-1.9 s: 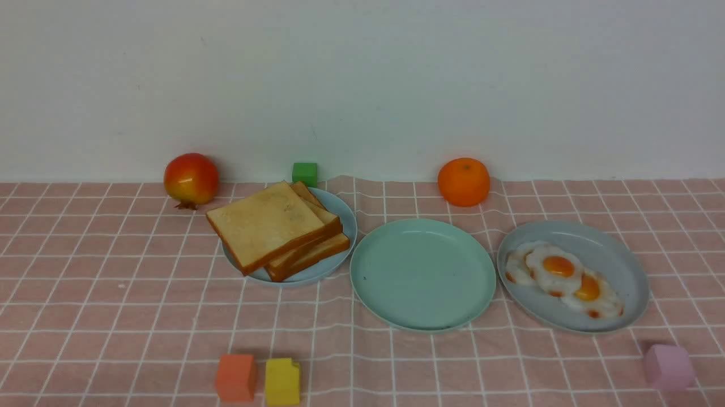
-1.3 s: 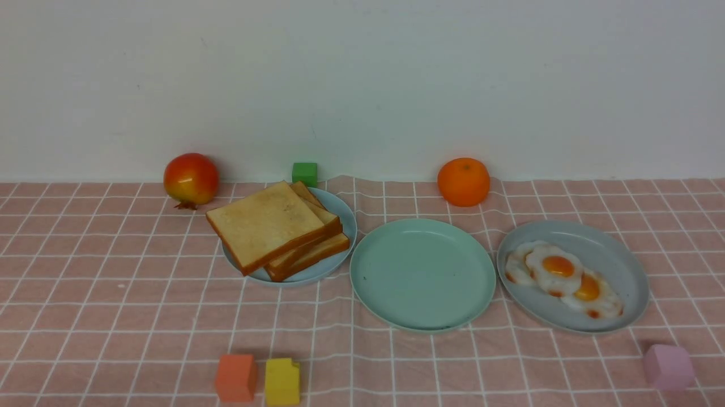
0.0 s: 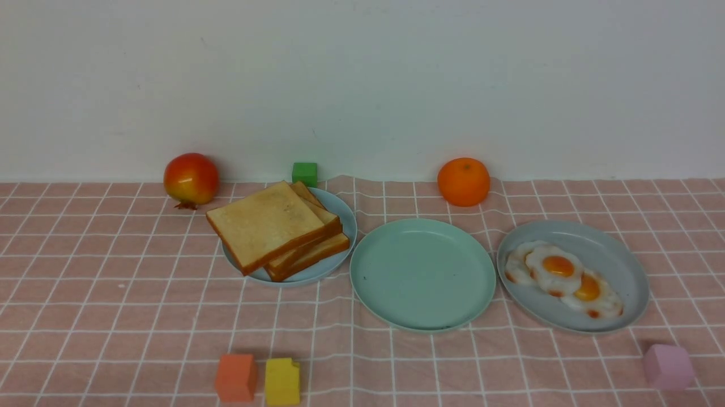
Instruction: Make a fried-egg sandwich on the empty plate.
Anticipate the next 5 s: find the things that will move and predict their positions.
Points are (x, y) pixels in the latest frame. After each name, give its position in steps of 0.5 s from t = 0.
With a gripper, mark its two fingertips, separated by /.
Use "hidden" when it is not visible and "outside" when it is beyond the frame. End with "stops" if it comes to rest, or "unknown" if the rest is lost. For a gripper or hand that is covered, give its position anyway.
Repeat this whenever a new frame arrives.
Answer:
robot's left gripper: outside outside outside outside outside outside (121, 303)/(142, 287) (193, 230)/(211, 221) (196, 212)/(210, 192) (214, 222)/(233, 189) (228, 226)/(238, 205)

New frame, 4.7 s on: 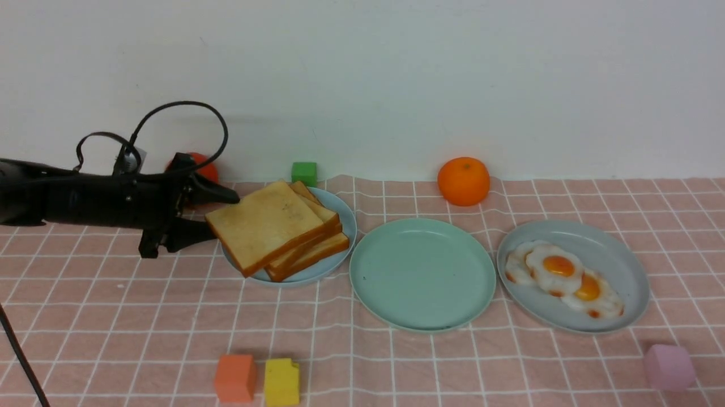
toast slice: (265, 226) (265, 219) (271, 215) (296, 218) (343, 207) (422, 250) (423, 254) (423, 263) (419, 277) stops
toast slice: (283, 232) (281, 229) (273, 229) (246, 235) stops
robot's left gripper: (223, 229)/(238, 197) (233, 217)/(237, 207) (214, 191)/(215, 184) (257, 199)/(259, 193) (309, 172)/(311, 166) (407, 226)/(412, 222) (394, 212)/(399, 209) (374, 241)/(407, 227) (327, 162)/(371, 161) (242, 123)/(259, 124) (175, 281)/(184, 283)
robot's right gripper: outside outside outside outside outside outside outside outside outside outside (624, 238)/(646, 261)

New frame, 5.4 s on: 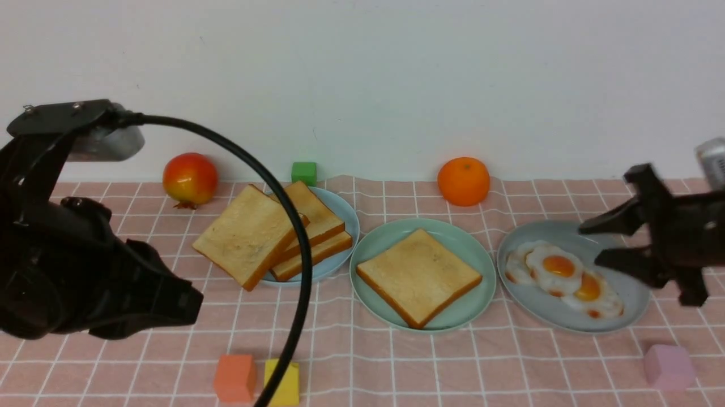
fried egg: (554, 269) (554, 269) (554, 269) (554, 269) (552, 267) (547, 262) (546, 261) (546, 261) (543, 261) (540, 261) (511, 261)
robot's left gripper: (181, 305)/(191, 307) (182, 306)/(193, 308) (180, 315)/(192, 318) (178, 319)/(191, 322) (177, 323)/(191, 327) (173, 332)/(189, 336) (172, 335)/(188, 339) (171, 337)/(188, 341) (172, 332)/(190, 337) (173, 326)/(193, 331) (172, 326)/(193, 331)
robot's right gripper: (577, 227)/(593, 257) (558, 246)/(579, 275) (575, 271)/(593, 303) (558, 264)/(572, 296) (556, 269)/(570, 294) (558, 286)/(558, 286) (556, 243)/(562, 248) (569, 224)/(601, 230) (544, 251)/(570, 258) (555, 254)/(558, 255) (590, 229)/(595, 231)

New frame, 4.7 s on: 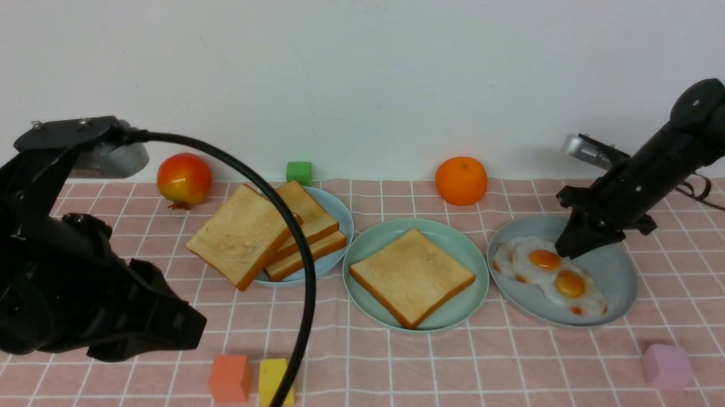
fried egg: (538, 261) (492, 260) (446, 260) (404, 270) (409, 272) (414, 274) (419, 276) stops
robot's left gripper: (173, 326)/(193, 331) (173, 323)/(194, 328) (176, 310)/(199, 315) (181, 287)/(205, 291) (177, 299)/(203, 301) (173, 242)/(195, 231) (179, 201)/(203, 202) (207, 187)/(232, 191) (185, 211)/(208, 210) (206, 234)/(225, 230) (217, 234)/(223, 233)
robot's right gripper: (561, 250)/(565, 251) (593, 231)/(598, 232) (539, 191)/(542, 193) (422, 248)/(426, 248) (427, 234)/(452, 232) (420, 129)/(456, 123) (350, 274)/(379, 239) (347, 279)/(376, 242) (337, 278)/(366, 244) (330, 274)/(353, 248) (338, 272)/(355, 250)

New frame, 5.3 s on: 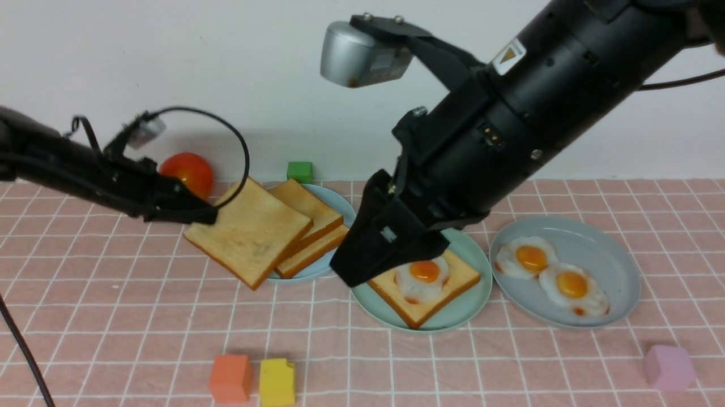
toast slice: (249, 233) (261, 181) (403, 215) (422, 262) (406, 263) stops
robot's left gripper: (210, 219)/(214, 218) (219, 175)/(223, 173) (362, 201)/(367, 199) (388, 250)/(394, 248) (359, 263)/(384, 258) (277, 149)/(321, 155) (146, 140)/(147, 140) (116, 369)/(117, 370) (94, 326)/(96, 326) outside outside
robot's right gripper: (344, 268)/(362, 248) (476, 175)/(497, 169) (596, 205)/(601, 205) (710, 223)/(710, 223) outside outside outside outside stops

